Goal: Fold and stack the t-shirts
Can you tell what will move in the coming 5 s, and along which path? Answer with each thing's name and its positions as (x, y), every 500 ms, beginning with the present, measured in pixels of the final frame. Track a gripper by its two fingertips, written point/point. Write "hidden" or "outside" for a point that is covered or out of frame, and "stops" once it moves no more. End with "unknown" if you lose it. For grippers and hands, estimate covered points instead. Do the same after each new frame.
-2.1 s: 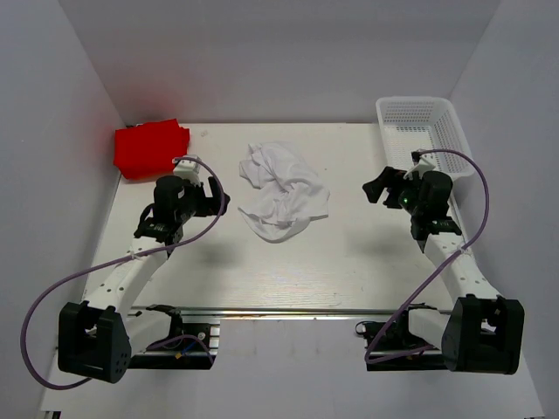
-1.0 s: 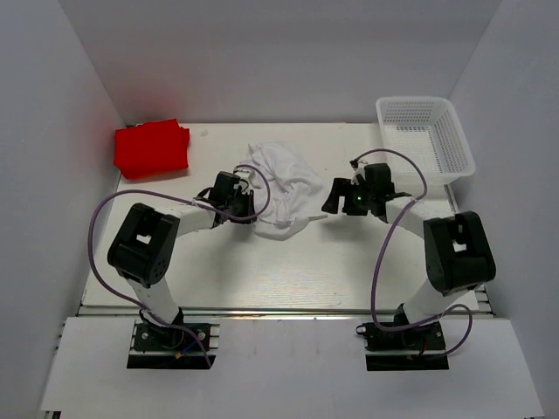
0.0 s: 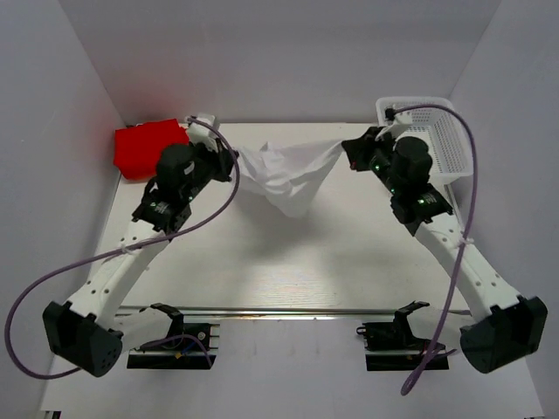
white t-shirt: (288, 172) (305, 164) (319, 167) (320, 198) (308, 232) (299, 235) (299, 230) stops
robot's left gripper: (238, 152)/(238, 152) (201, 104)/(201, 104) (173, 107)/(173, 107) (183, 124)/(183, 124) (230, 162)/(230, 162) (214, 162)/(235, 161) (221, 173)/(246, 173) (252, 256)/(276, 262) (264, 257)/(264, 257) (245, 243)/(245, 243) (232, 238)/(232, 238)
robot's right gripper: (344, 142)/(344, 142) (414, 80)/(414, 80) (481, 69)/(481, 69) (484, 88)/(484, 88) (349, 136)/(349, 136) (314, 145)/(331, 145) (326, 147)/(352, 150) (357, 211)/(383, 221) (364, 246)/(389, 258) (369, 255)/(387, 263) (377, 236)/(377, 236)

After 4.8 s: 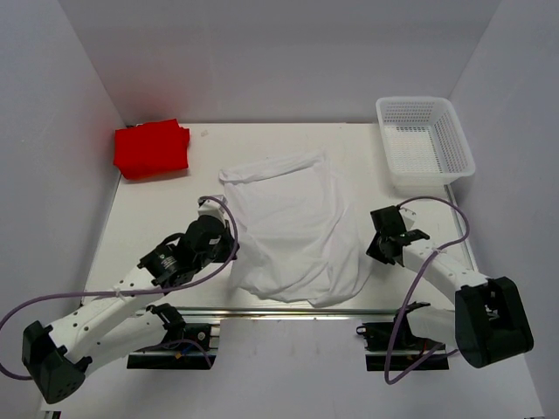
white t-shirt: (297, 230) (299, 227) (311, 216) (324, 206) (341, 209) (318, 227) (298, 217) (290, 204) (288, 196) (288, 196) (276, 207)
robot's left gripper: (238, 244)/(238, 244) (216, 217)/(216, 217) (185, 184)/(185, 184) (151, 162)/(151, 162) (158, 159)/(158, 159) (182, 153)/(182, 153) (198, 169)/(198, 169) (197, 153)/(197, 153) (195, 151)/(219, 146) (226, 156)/(249, 153) (211, 194)/(235, 189)
robot's right gripper: (375, 254)/(375, 254) (400, 200)/(400, 200) (440, 171)/(440, 171) (522, 160)/(522, 160) outside (494, 146)/(494, 146) (399, 160)/(399, 160) (375, 129)/(375, 129) (341, 117)/(366, 119) (320, 195)/(343, 199) (320, 210)/(342, 218)

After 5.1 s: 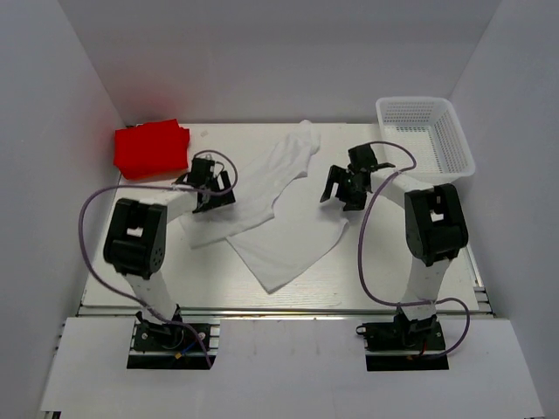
white t-shirt: (273, 209) (281, 220) (281, 220) (281, 220) (282, 220) (281, 219) (276, 218) (286, 220) stops
robot's left gripper: (208, 208)/(232, 202) (223, 255)/(248, 249) (266, 210)/(292, 214) (273, 227)/(281, 230) (264, 222)/(264, 222) (206, 225)/(206, 225) (175, 228)/(175, 228) (158, 234)/(185, 225) (216, 174)/(237, 172) (233, 184)/(239, 184) (231, 185)/(231, 185)
robot's right gripper: (322, 201)/(344, 209) (328, 158)/(351, 160) (335, 196)/(360, 199) (322, 234)/(344, 238) (316, 239)/(336, 245) (318, 237)/(338, 244) (331, 232)/(353, 240) (351, 236)/(377, 244) (346, 208)/(372, 212) (343, 219)/(368, 223) (343, 220)/(368, 224)

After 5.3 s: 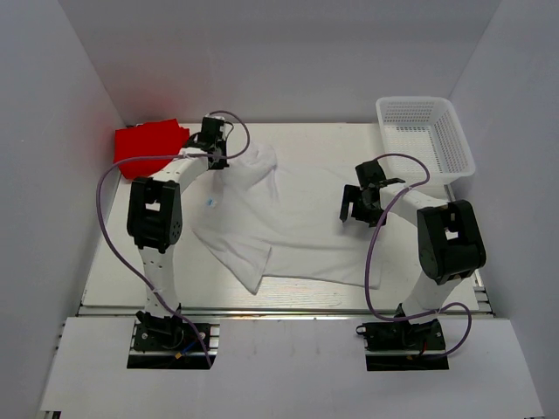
white t-shirt: (286, 219) (286, 211) (286, 210) (288, 209) (291, 198) (292, 192) (292, 191) (292, 191) (290, 193) (284, 200) (279, 208)
robot's left gripper: (217, 166)/(217, 166) (192, 164)/(215, 163) (202, 155)/(226, 155) (237, 162)/(257, 165) (236, 147)/(257, 147) (230, 147)/(254, 147) (265, 214)/(287, 223) (270, 220)/(270, 220) (245, 227)/(245, 227) (205, 278)/(205, 278) (191, 279)/(221, 269)
robot's right gripper: (345, 220)/(370, 225) (346, 216)/(370, 221) (346, 198)/(372, 202) (339, 188)/(363, 191) (337, 168)/(359, 170) (328, 173)/(353, 172) (352, 225)/(379, 230) (356, 228)/(383, 234) (348, 232)/(374, 238) stops

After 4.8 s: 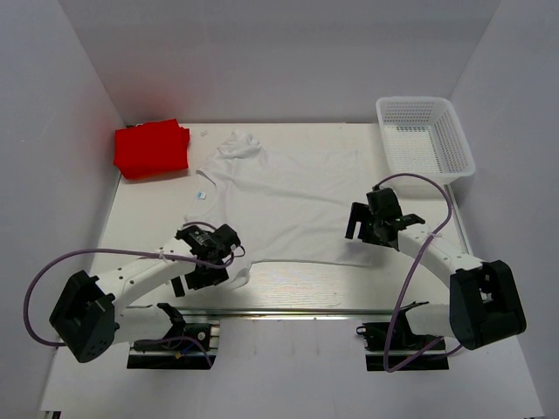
white t-shirt: (279, 208) (280, 205) (281, 200) (284, 187) (284, 187) (283, 187) (282, 190) (284, 198) (287, 200) (293, 192) (293, 182)
robot's left gripper: (183, 293)/(213, 283) (221, 226)/(250, 223) (232, 201)/(257, 199) (237, 189)/(262, 188) (220, 234)/(246, 230) (230, 266)/(242, 263) (234, 270)/(234, 270) (231, 275)/(231, 275) (245, 252)/(245, 252) (241, 198)/(241, 198) (236, 176)/(236, 176)
robot's right gripper: (348, 234)/(374, 240) (340, 219)/(365, 223) (339, 206)/(363, 210) (342, 189)/(367, 191) (366, 210)/(392, 219) (369, 216)/(393, 228) (370, 219)/(382, 226) (372, 235)/(372, 235) (370, 240)/(370, 240) (373, 219)/(373, 219) (377, 201)/(377, 201)

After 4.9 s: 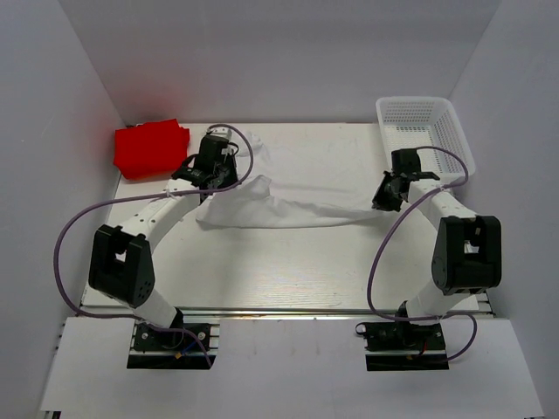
white t-shirt: (293, 183) (293, 178) (292, 176) (292, 176) (292, 176) (291, 174) (289, 172) (288, 173) (285, 188) (283, 213) (285, 226)
robot's left gripper: (236, 179)/(236, 179) (234, 163)/(234, 163) (224, 167)/(234, 165) (217, 168)/(242, 164) (223, 206)/(247, 202) (222, 206)/(246, 202) (219, 205)/(243, 202) (219, 206)/(243, 203) (219, 216)/(243, 213) (209, 262)/(233, 255) (206, 190)/(232, 183)
robot's right gripper: (375, 207)/(375, 207) (377, 192)/(377, 192) (369, 180)/(379, 184) (347, 175)/(369, 182) (337, 191)/(359, 197) (336, 180)/(358, 186) (330, 144)/(351, 150) (334, 166)/(355, 171) (331, 192)/(350, 198) (337, 237)/(357, 244) (342, 195)/(365, 199)

